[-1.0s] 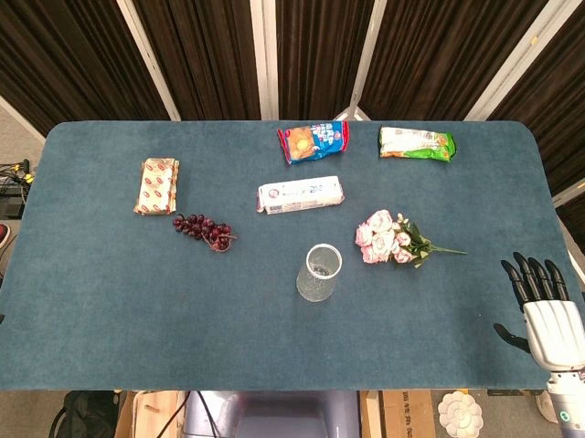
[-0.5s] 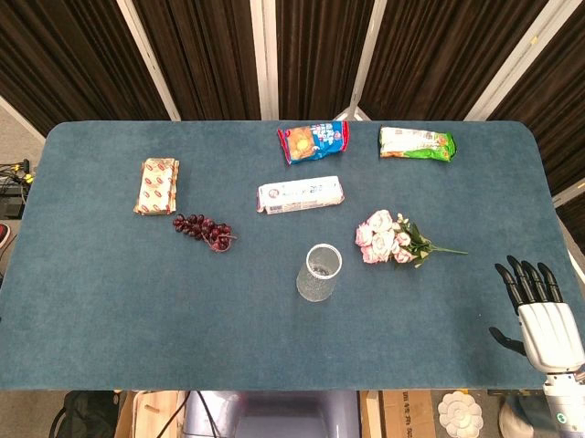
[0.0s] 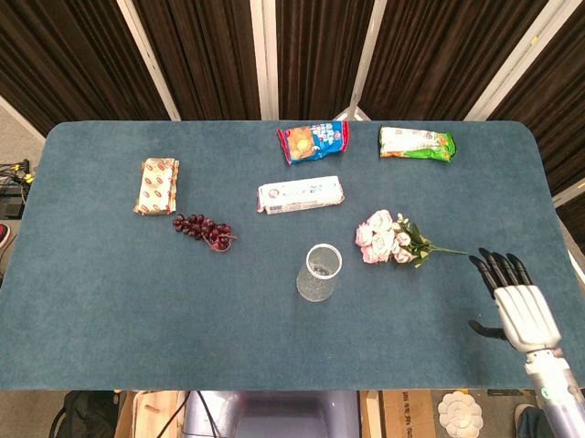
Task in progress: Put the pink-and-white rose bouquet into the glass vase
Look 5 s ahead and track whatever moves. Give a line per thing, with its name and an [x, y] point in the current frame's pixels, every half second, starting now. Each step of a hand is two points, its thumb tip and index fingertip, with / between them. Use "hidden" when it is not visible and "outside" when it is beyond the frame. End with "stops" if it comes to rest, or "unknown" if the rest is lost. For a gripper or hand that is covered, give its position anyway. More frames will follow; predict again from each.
pink-and-white rose bouquet: [396, 240] [396, 240] [395, 240] [394, 241] [389, 240] [390, 211] [387, 153] [361, 139] [318, 150] [310, 157] [317, 171]
right robot hand: [470, 322]/[470, 256] [431, 286]/[430, 222] [402, 268]/[400, 214] [381, 263]/[381, 217] [383, 254]/[379, 210] [387, 219]/[389, 180] [382, 161]/[394, 134] [357, 147]/[374, 125] [316, 162]/[333, 136] [307, 169]/[324, 144] [314, 182]/[331, 159]

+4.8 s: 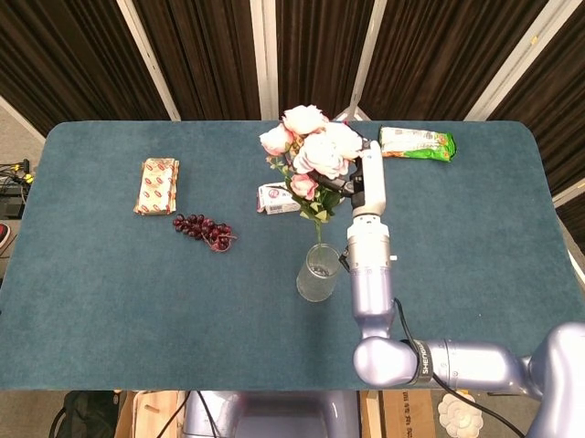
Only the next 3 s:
pink-and-white rose bouquet: [313, 163] [323, 183] [329, 203] [322, 224] [310, 235] stops
right robot hand: [309, 174]/[325, 151] [323, 194]/[339, 171] [330, 215]/[345, 191] [325, 237]/[338, 210] [325, 253]/[338, 212] [359, 258]/[378, 195] [434, 271]/[459, 201]

